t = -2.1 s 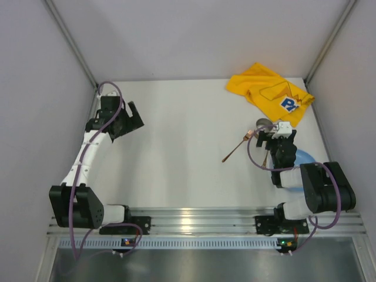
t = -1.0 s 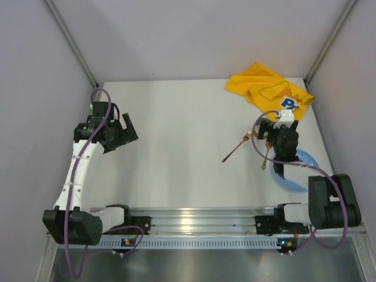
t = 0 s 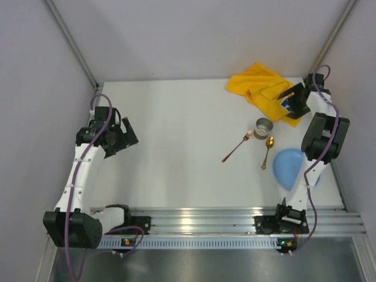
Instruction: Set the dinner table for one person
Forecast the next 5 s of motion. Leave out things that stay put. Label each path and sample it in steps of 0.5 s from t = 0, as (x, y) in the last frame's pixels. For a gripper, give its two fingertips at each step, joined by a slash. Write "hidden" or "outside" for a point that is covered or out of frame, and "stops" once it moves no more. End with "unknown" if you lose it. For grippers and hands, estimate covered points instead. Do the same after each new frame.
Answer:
yellow Pikachu placemat: (270, 94) (270, 94) (269, 94) (241, 101) (198, 113) (175, 134) (172, 137) stops
robot's left gripper: (115, 152)/(135, 143) (117, 154)/(137, 144) (119, 154)/(139, 144) (117, 151)/(136, 142) (116, 151)/(136, 141) (127, 161)/(145, 152) (122, 156)/(140, 144) (112, 159)/(131, 146) (109, 160)/(129, 147) (108, 162)/(128, 150) (117, 161)/(137, 150)
robot's right gripper: (277, 100)/(286, 115) (267, 112)/(276, 126) (270, 114)/(273, 118) (258, 103)/(258, 103) (184, 103)/(185, 103) (170, 144)/(185, 148) (158, 158)/(175, 158) (153, 173)/(168, 174) (157, 170)/(161, 170) (159, 168)/(159, 168) (179, 116)/(179, 116)

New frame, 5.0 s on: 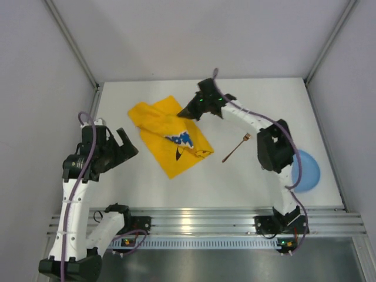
yellow Pikachu placemat: (171, 136) (196, 128) (199, 126) (196, 107) (192, 100) (192, 123) (190, 127) (193, 132) (193, 132) (187, 131) (178, 130)
robot's left gripper: (117, 161)/(137, 150) (156, 169)/(175, 165) (166, 168)/(177, 166) (167, 125)/(167, 125) (143, 92)/(143, 92) (147, 148)/(147, 148) (131, 149)/(150, 142) (126, 121)/(142, 112) (152, 127)/(167, 118) (141, 121)/(156, 113) (128, 112)/(144, 105)
robot's right gripper: (179, 115)/(179, 116) (232, 112)/(232, 113) (234, 118)/(234, 118) (229, 103)/(229, 103) (255, 76)/(255, 76) (242, 136)/(242, 136) (241, 125)/(247, 134) (240, 121)/(252, 134) (238, 116)/(251, 128) (243, 119)/(258, 130) (242, 137)/(257, 147)

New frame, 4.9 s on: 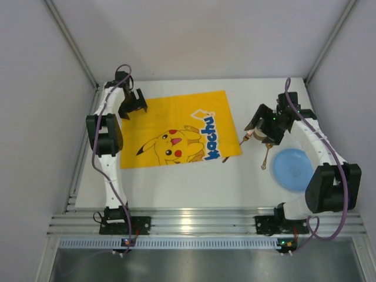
copper fork: (237, 146) (237, 146) (237, 146) (239, 148) (243, 142) (187, 119) (154, 138) (148, 134) (149, 140) stops
robot's left gripper: (130, 118)/(146, 112) (139, 115)/(156, 108) (141, 121)/(159, 115) (142, 121)/(160, 115) (141, 126)/(159, 120) (129, 127)/(148, 120) (117, 139)/(137, 129) (113, 147)/(134, 137) (117, 143)/(138, 133) (166, 134)/(184, 130) (181, 144)/(199, 143)
robot's right gripper: (246, 130)/(262, 141) (234, 139)/(244, 145) (240, 136)/(247, 140) (242, 141)/(245, 142) (249, 134)/(249, 134) (190, 107)/(191, 107) (153, 131)/(154, 131) (147, 129)/(149, 129) (147, 125)/(161, 128) (250, 87)/(267, 95) (259, 139)/(273, 145)

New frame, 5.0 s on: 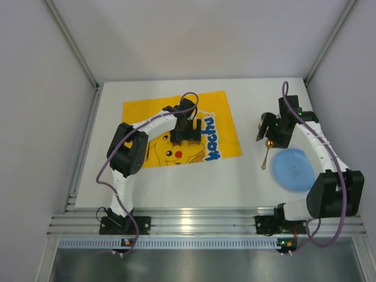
yellow Pikachu placemat: (179, 130) (180, 137) stops
gold spoon: (267, 153) (267, 153) (267, 153) (263, 153) (243, 146) (217, 136) (216, 140) stops
metal cup: (268, 123) (268, 123) (268, 123) (268, 123) (268, 123) (268, 123) (268, 123) (268, 123) (262, 117) (246, 101) (220, 109)
robot's left gripper: (181, 145)/(199, 144) (181, 151)/(199, 152) (176, 147)/(195, 148) (168, 127)/(187, 125) (150, 120)/(170, 115) (139, 119)/(159, 114) (133, 120)/(154, 115) (136, 124)/(156, 118) stops
robot's right gripper: (258, 140)/(273, 146) (257, 147)/(269, 151) (261, 149)/(270, 152) (266, 152)/(266, 152) (241, 149)/(241, 149) (216, 138)/(217, 138) (213, 135)/(229, 137) (274, 112)/(288, 122) (275, 129)/(276, 129) (252, 107)/(253, 108) (225, 113)/(227, 114)

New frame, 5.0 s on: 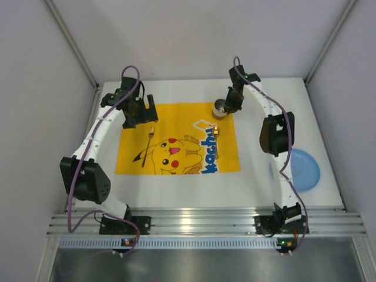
blue plate: (296, 170) (296, 170) (296, 170) (293, 167) (292, 162) (258, 132) (207, 129) (188, 135) (179, 146) stops
robot's left gripper: (135, 126)/(155, 121) (136, 126)/(156, 121) (142, 130)/(161, 125) (141, 131)/(160, 127) (143, 130)/(162, 125) (138, 126)/(158, 121) (121, 128)/(141, 121) (113, 133)/(134, 125) (103, 142)/(125, 132) (96, 137)/(118, 126) (117, 163)/(136, 159)
robot's right gripper: (225, 113)/(227, 114) (226, 110)/(239, 115) (272, 139)/(285, 145) (275, 154)/(276, 154) (276, 154)/(276, 154) (245, 112)/(245, 112) (183, 118)/(184, 118) (171, 133)/(172, 133) (158, 149)/(164, 147) (158, 143)/(175, 134) (215, 134)/(236, 123)

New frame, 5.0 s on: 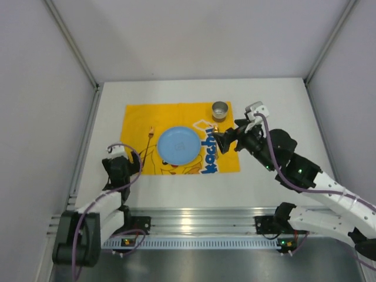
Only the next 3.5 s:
robot's left gripper: (116, 165)/(135, 160) (124, 140)/(143, 138) stops
robot's right gripper: (213, 132)/(234, 120) (243, 136)/(267, 132) (254, 146)/(275, 143) (261, 131)/(281, 131) stops

